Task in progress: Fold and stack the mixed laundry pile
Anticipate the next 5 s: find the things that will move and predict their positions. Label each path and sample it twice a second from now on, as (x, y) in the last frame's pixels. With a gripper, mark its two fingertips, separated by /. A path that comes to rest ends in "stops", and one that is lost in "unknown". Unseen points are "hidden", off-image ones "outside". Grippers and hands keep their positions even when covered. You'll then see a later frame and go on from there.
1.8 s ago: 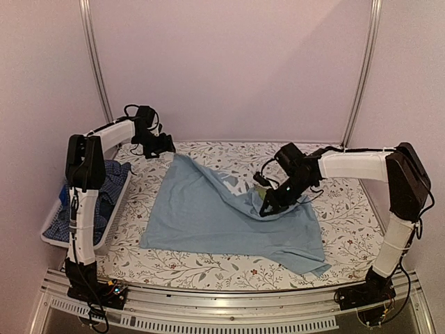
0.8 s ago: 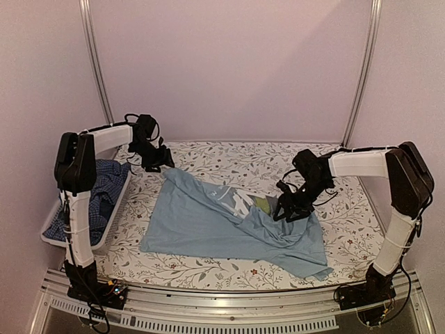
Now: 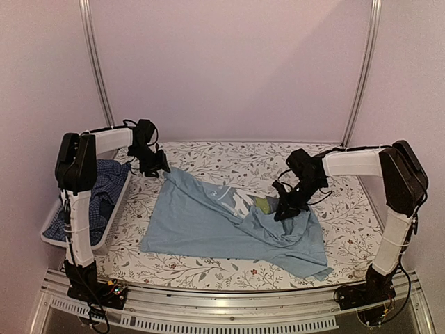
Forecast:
light blue t-shirt: (236, 224) (236, 224) (241, 188) (268, 133) (291, 115) (257, 177) (240, 210) (240, 197) (240, 201) (240, 203) (239, 205)
robot's left gripper: (159, 176)/(169, 172) (166, 175)/(168, 174) (166, 121)/(166, 121) (163, 44)/(163, 44) (140, 8)/(140, 8) (157, 84)/(158, 84) (172, 153)/(172, 153) (169, 139)/(169, 139) (169, 154)/(169, 154) (164, 160)/(164, 159) (163, 161)/(163, 161)
robot's right gripper: (276, 220)/(276, 220) (282, 204)/(282, 204) (325, 100)/(325, 101) (368, 25)/(369, 25) outside (340, 50)/(340, 50) (296, 122)/(297, 122) (297, 119)/(297, 119) (290, 133)/(290, 134) (292, 151)/(293, 151) (294, 158)/(294, 159)

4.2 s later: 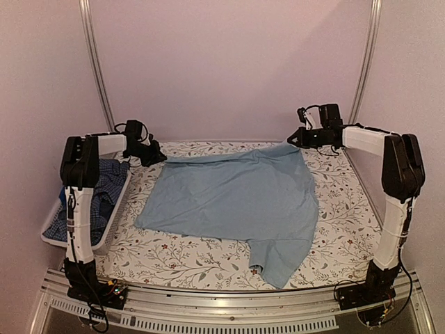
light blue t-shirt: (240, 202) (239, 204) (239, 206) (238, 207) (238, 207) (238, 207) (238, 207) (242, 205) (250, 199) (258, 194) (251, 195)
robot's left gripper: (165, 159)/(165, 159) (163, 161)/(163, 160) (163, 163)/(163, 163) (163, 163)/(163, 162) (161, 162)/(161, 162) (158, 164)/(163, 158) (168, 145)/(179, 140) (177, 175)/(189, 172) (185, 178)/(198, 177) (220, 196)/(231, 200) (200, 208)/(208, 211)
robot's right gripper: (289, 140)/(290, 141) (295, 149)/(295, 149) (292, 174)/(292, 174) (294, 175)/(294, 176) (303, 175)/(303, 176) (290, 181)/(295, 183) (296, 159)/(304, 163) (295, 175)/(304, 179) (301, 162)/(311, 167) (322, 184)/(332, 190) (310, 214)/(318, 219)

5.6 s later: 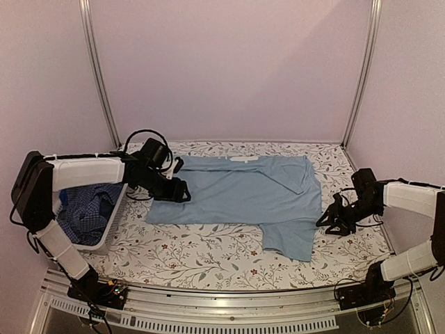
light blue t-shirt: (242, 196) (242, 196) (242, 196) (242, 196) (241, 197) (240, 192) (240, 188) (239, 186) stops
robot's left gripper: (175, 198)/(190, 199) (155, 218)/(170, 214) (142, 221)/(153, 216) (149, 223)/(150, 222) (147, 218)/(147, 218) (154, 192)/(154, 192) (159, 182)/(159, 182) stops
robot's right gripper: (317, 224)/(326, 231) (306, 246)/(314, 253) (309, 246)/(309, 246) (311, 243)/(312, 243) (315, 237)/(316, 237) (315, 204)/(315, 204) (308, 185)/(308, 185) (303, 180)/(304, 181) (301, 173)/(301, 174) (300, 172)/(300, 172) (297, 168)/(298, 168)

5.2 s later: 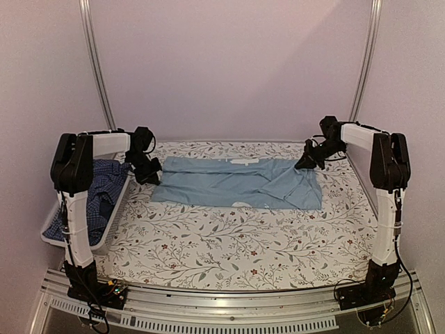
light blue t-shirt: (238, 183) (238, 183) (238, 183) (238, 183) (238, 183) (241, 188) (245, 195) (242, 201) stops
robot's left gripper: (158, 183)/(158, 183) (155, 185)/(159, 182) (146, 184)/(157, 178) (152, 191)/(161, 186) (153, 198)/(162, 194) (157, 199)/(157, 199) (157, 210)/(157, 210) (149, 187)/(164, 183) (265, 184)/(273, 191) (285, 202)/(290, 211) (287, 214)/(290, 224)
robot's right gripper: (297, 167)/(297, 167) (295, 160)/(298, 164) (314, 178)/(323, 186) (309, 196)/(319, 200) (311, 202)/(322, 205) (318, 208)/(319, 208) (332, 221)/(332, 221) (322, 196)/(334, 202) (309, 191)/(319, 196) (306, 189)/(314, 194) (305, 190)/(313, 195)

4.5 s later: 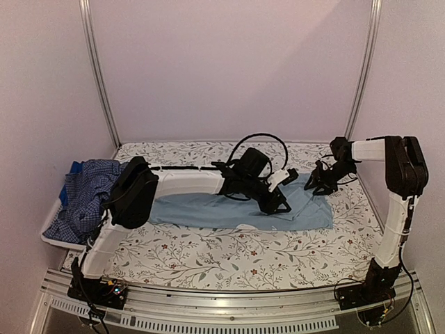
robot's left gripper: (285, 202)/(290, 211) (287, 214)/(290, 223) (288, 215)/(289, 221) (282, 214)/(282, 214) (270, 189)/(270, 189) (264, 190)/(264, 190) (263, 195)/(263, 195) (263, 204)/(263, 204) (260, 194)/(264, 202) (195, 162)/(204, 164) (174, 175)/(181, 173)
robot's right gripper: (306, 188)/(314, 193) (305, 190)/(313, 195) (308, 194)/(309, 195) (307, 185)/(307, 185) (300, 171)/(301, 171) (296, 170)/(296, 170) (296, 182)/(296, 182) (301, 184)/(301, 184) (302, 204)/(308, 207) (302, 171)/(311, 176) (299, 183)/(308, 187)

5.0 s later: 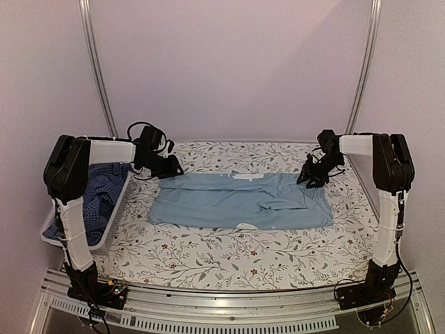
light blue t-shirt: (242, 201) (246, 197) (244, 200) (238, 210) (238, 215) (241, 216) (247, 208) (248, 209) (256, 214) stops
robot's left gripper: (175, 175)/(182, 173) (173, 177)/(180, 177) (183, 183)/(187, 185) (173, 217)/(177, 218) (176, 220)/(184, 223) (172, 201)/(182, 202) (187, 206)/(196, 210) (202, 224)/(207, 227) (219, 246)/(225, 250) (206, 202)/(215, 204) (217, 192)/(225, 193)
robot's right gripper: (298, 182)/(307, 186) (301, 174)/(308, 178) (298, 159)/(307, 163) (310, 185)/(320, 190) (306, 185)/(313, 189) (299, 170)/(301, 171) (287, 156)/(295, 158) (277, 160)/(285, 163) (266, 200)/(275, 202) (266, 190)/(273, 191) (263, 195)/(271, 195)

